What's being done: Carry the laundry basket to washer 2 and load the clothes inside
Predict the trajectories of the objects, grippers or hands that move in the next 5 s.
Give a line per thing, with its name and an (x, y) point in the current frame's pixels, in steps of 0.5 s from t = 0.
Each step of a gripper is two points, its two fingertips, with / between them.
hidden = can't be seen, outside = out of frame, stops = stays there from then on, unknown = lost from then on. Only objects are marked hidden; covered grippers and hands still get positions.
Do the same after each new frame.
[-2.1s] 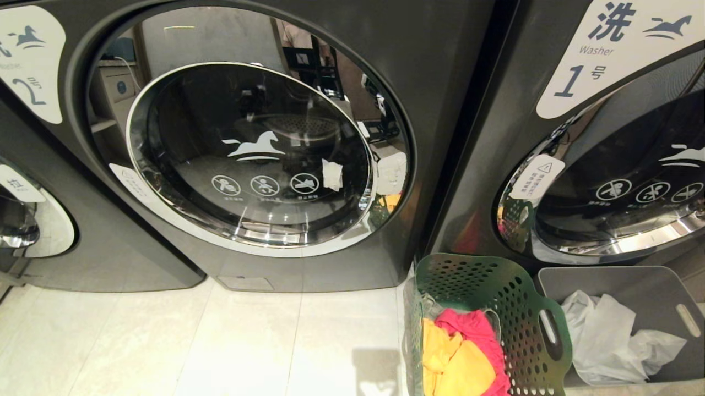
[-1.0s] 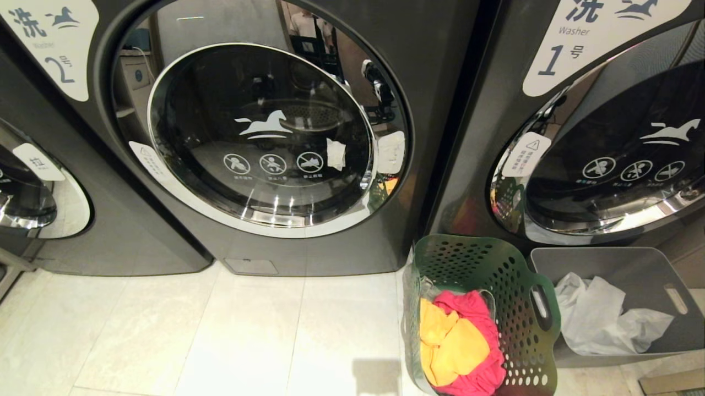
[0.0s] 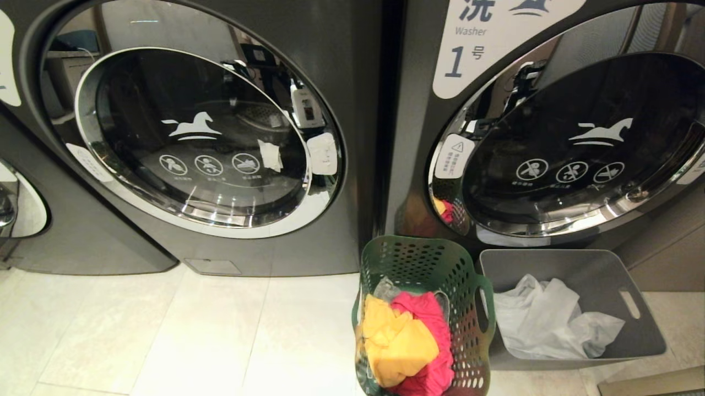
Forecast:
round glass washer door with chrome rim: (193, 121) (147, 123) (145, 123) (122, 133) (73, 159) (85, 167) (96, 176) (107, 185) (118, 195) (123, 200) (123, 200)

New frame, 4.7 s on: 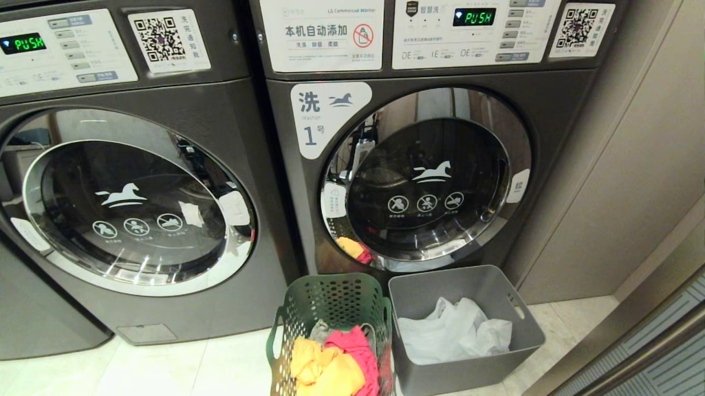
robot's left gripper: outside (30, 364)/(65, 369) (121, 313)/(166, 305) (145, 243)/(182, 239) (172, 242)/(202, 252) (182, 232)/(209, 243) (200, 219)/(225, 231) (212, 216)/(237, 229) (214, 212)/(239, 224) (221, 209)/(246, 220) (232, 209)/(254, 221)

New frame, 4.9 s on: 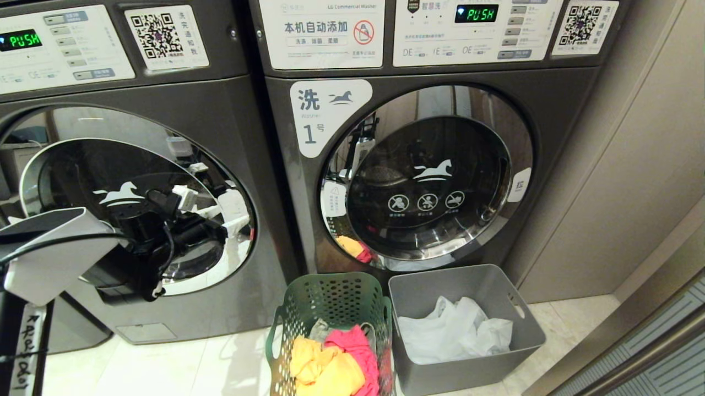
round glass washer door with chrome rim: (123, 200) (123, 200) (123, 200) (123, 200) (123, 200) (122, 200) (121, 201) (120, 202) (116, 206) (114, 210) (111, 213)
robot's left gripper: (230, 209)/(253, 220) (238, 213)/(257, 225) (243, 212)/(263, 225) (251, 215)/(269, 228) (257, 217)/(271, 233) (260, 220)/(272, 238) (260, 223)/(272, 242) (259, 225)/(271, 244) (252, 237)/(255, 260) (238, 237)/(242, 260) (188, 238)/(194, 259)

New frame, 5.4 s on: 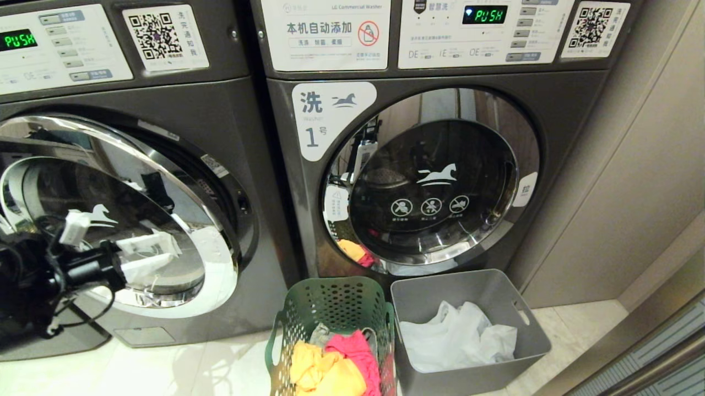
round glass washer door with chrome rim: (104, 217) (80, 240) (37, 287) (9, 311) (0, 326) (0, 325) (2, 317) (11, 308) (16, 304) (14, 309) (8, 320)
robot's left gripper: (156, 237)/(164, 257) outside outside outside/(5, 176) outside/(65, 265) (18, 281)/(96, 288) (23, 331)/(100, 336) (15, 333)/(93, 330) outside/(18, 263) outside outside

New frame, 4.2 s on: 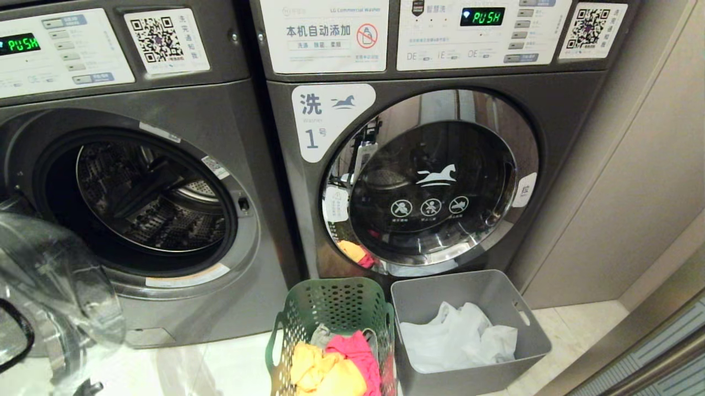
round glass washer door with chrome rim: (18, 303) (11, 314) (5, 325) (0, 335) (0, 341) stops

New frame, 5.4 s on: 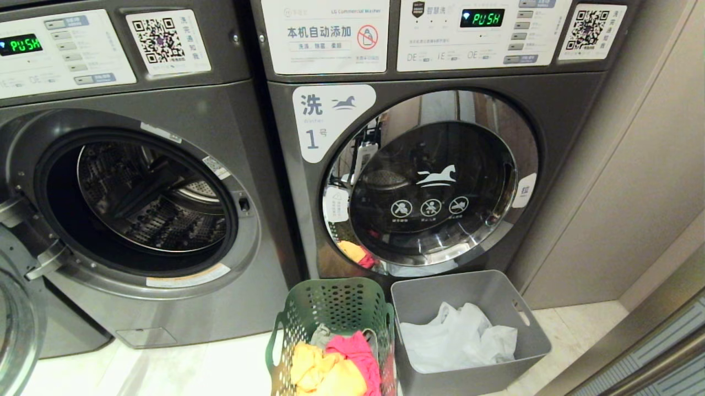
round glass washer door with chrome rim: (0, 341) (0, 341) (0, 341) (0, 341) (4, 337) (9, 331) (14, 325) (34, 321) (49, 319) stops

